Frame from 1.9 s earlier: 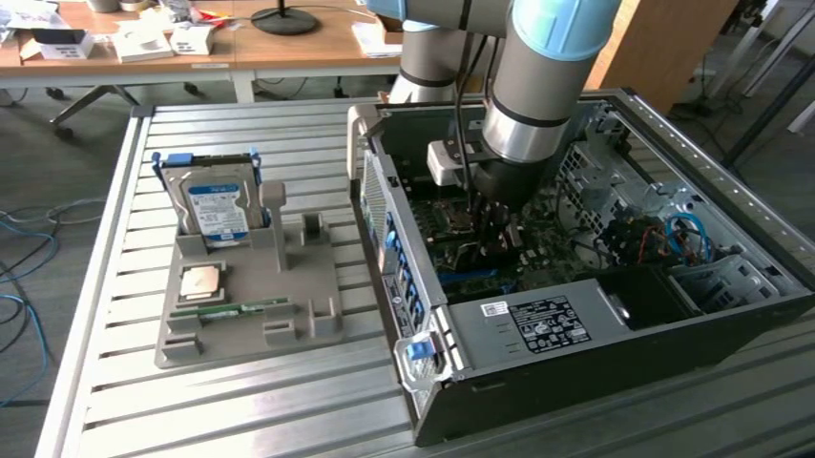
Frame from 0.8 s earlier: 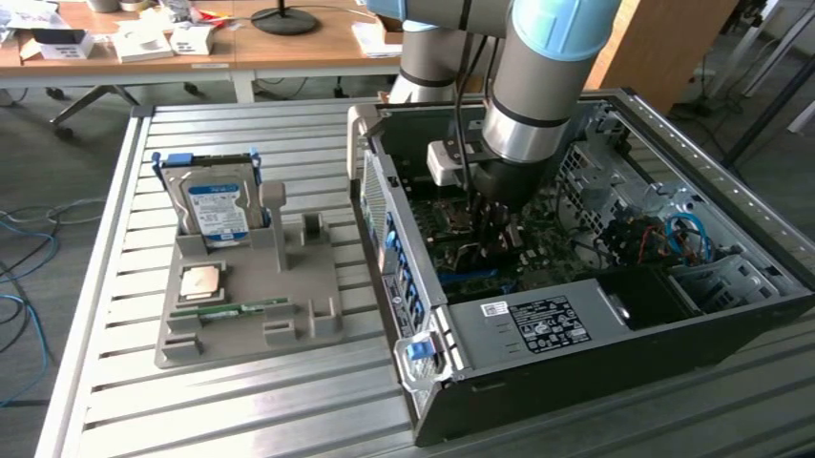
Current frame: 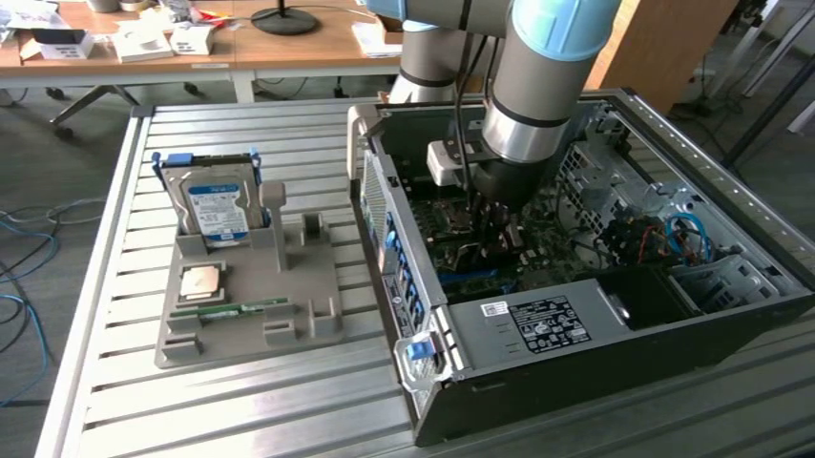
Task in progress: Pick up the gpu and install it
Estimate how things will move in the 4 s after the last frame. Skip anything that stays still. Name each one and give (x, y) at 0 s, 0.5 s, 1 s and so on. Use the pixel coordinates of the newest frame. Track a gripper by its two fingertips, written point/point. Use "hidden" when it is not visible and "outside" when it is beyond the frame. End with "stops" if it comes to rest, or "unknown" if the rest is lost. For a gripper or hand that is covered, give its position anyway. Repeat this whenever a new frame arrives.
gripper: (475, 245)/(481, 259) (476, 245)/(482, 259) (477, 241)/(483, 255) (478, 236)/(485, 250) (479, 233)/(485, 248) (480, 231)/(486, 245) stops

